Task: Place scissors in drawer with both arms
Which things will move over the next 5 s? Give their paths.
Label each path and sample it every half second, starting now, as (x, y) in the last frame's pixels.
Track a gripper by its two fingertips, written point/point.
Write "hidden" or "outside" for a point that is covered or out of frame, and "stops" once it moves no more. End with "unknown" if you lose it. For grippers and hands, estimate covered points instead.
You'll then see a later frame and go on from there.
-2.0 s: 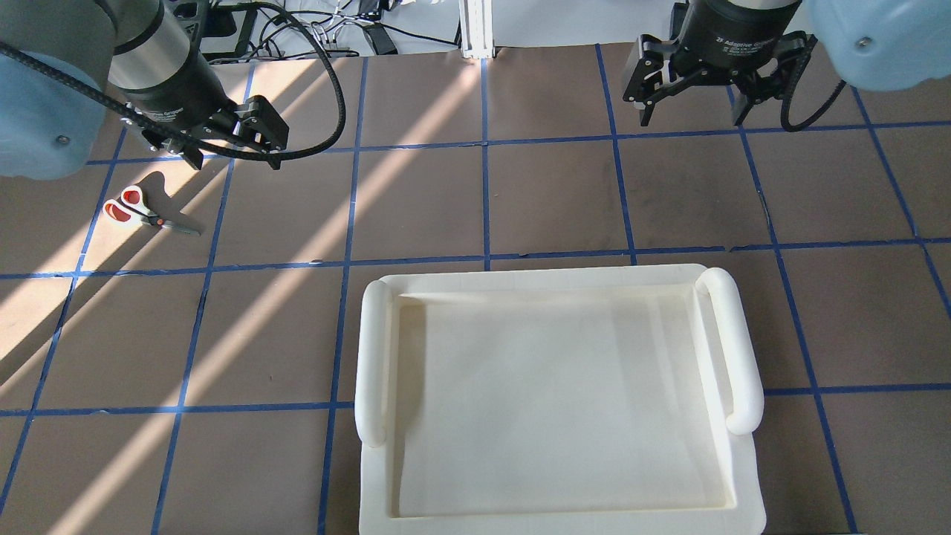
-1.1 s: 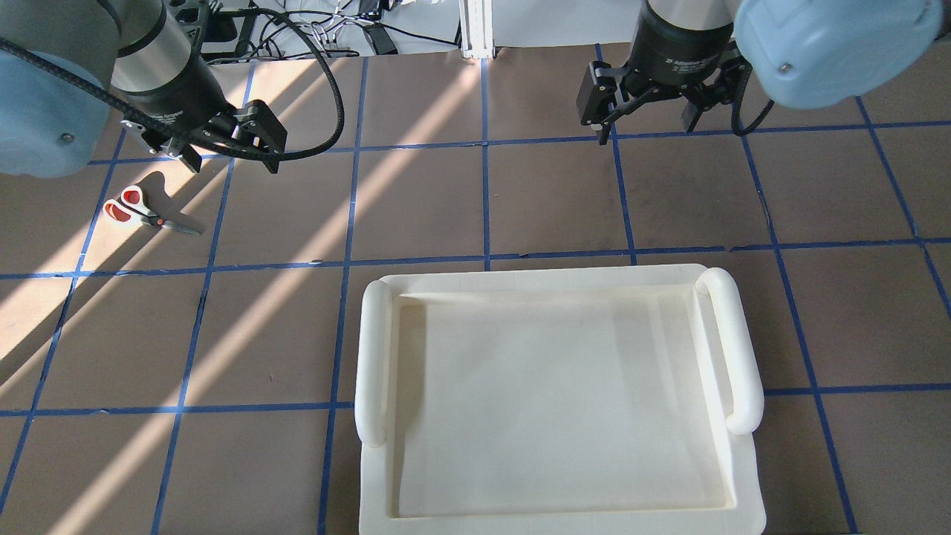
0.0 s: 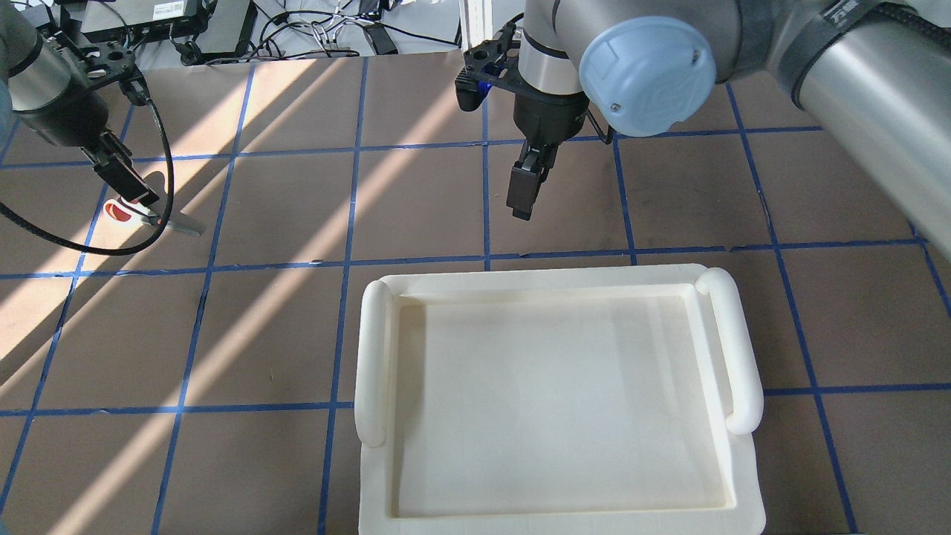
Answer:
red-handled scissors: (152, 214) (152, 214) (152, 214) (152, 214) (152, 214) (152, 214) (152, 214) (152, 214) (150, 211) (151, 198) (155, 189)
robot's left gripper: (130, 161)/(155, 201) (130, 175)/(134, 219) (143, 178)/(130, 223) (152, 181)/(128, 223) (158, 184)/(132, 224) (165, 192)/(140, 230) (168, 201)/(147, 236) (166, 205)/(149, 232) (164, 210)/(157, 222) (167, 196)/(159, 208) (165, 184)/(159, 197)
robot's right gripper: (523, 214)/(545, 166) (539, 216)/(548, 174) (544, 243)/(535, 208) (525, 267)/(518, 235) (522, 295)/(516, 265) (524, 305)/(518, 275) (530, 304)/(523, 276) (532, 309)/(525, 282) (533, 302)/(527, 279) (530, 282)/(524, 260) (527, 256)/(521, 233)

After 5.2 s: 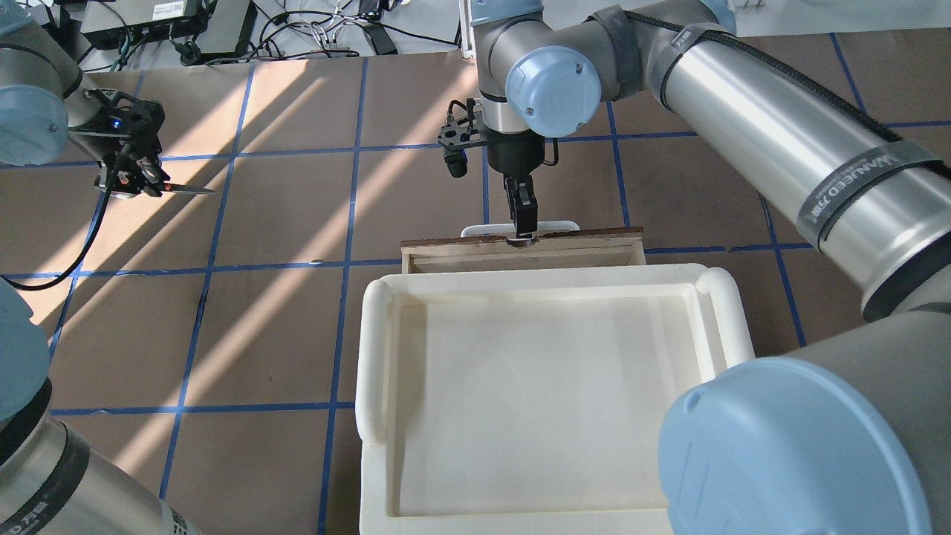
red-handled scissors: (157, 186) (161, 187) (162, 187) (162, 187) (163, 182) (184, 172) (234, 164) (303, 162) (387, 183) (447, 216) (465, 240)
wooden drawer with white handle: (525, 297) (526, 276) (526, 264) stops
robot's left gripper: (168, 182)/(162, 195) (171, 184)/(165, 197) (172, 185)/(166, 198) (173, 185)/(166, 198) (173, 179)/(167, 192) (195, 167)/(189, 180) (248, 159)/(244, 173) (318, 157)/(317, 172) (402, 180)/(403, 196) (459, 212)/(461, 229) (477, 237)/(478, 254)
robot's right gripper: (526, 241)/(520, 218) (526, 219)/(521, 195) (525, 204)/(520, 179) (525, 199)/(519, 171) (528, 196)/(519, 152) (539, 173)/(530, 124) (601, 137)/(615, 77) (610, 146)/(664, 101) (607, 157)/(682, 132) (602, 150)/(683, 136) (601, 149)/(684, 138)

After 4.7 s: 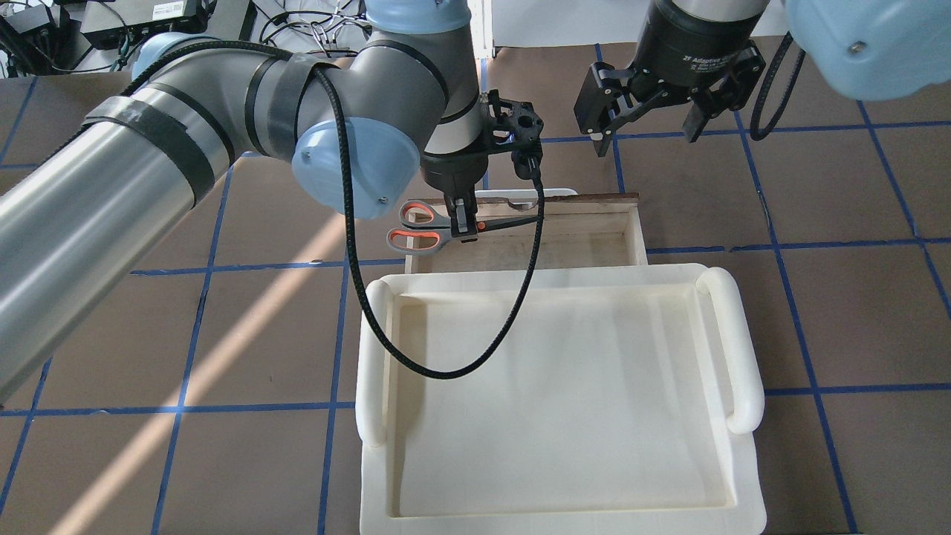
red-handled scissors: (461, 227) (467, 247) (475, 256) (481, 261) (485, 262) stops
robot's left gripper: (468, 223)/(470, 239) (478, 243)/(480, 260) (484, 255)/(486, 271) (489, 260)/(491, 277) (494, 260)/(496, 276) (493, 249)/(498, 278) (480, 214)/(501, 259) (411, 148)/(460, 184) (304, 123)/(365, 138) (235, 137)/(304, 144) (219, 153)/(291, 155)
robot's right gripper: (602, 149)/(684, 136) (600, 149)/(683, 138) (603, 147)/(686, 136) (606, 146)/(689, 138) (629, 142)/(715, 136) (634, 138)/(721, 132) (609, 135)/(694, 132) (601, 134)/(685, 133) (602, 121)/(685, 121) (624, 125)/(705, 122) (649, 122)/(729, 121)

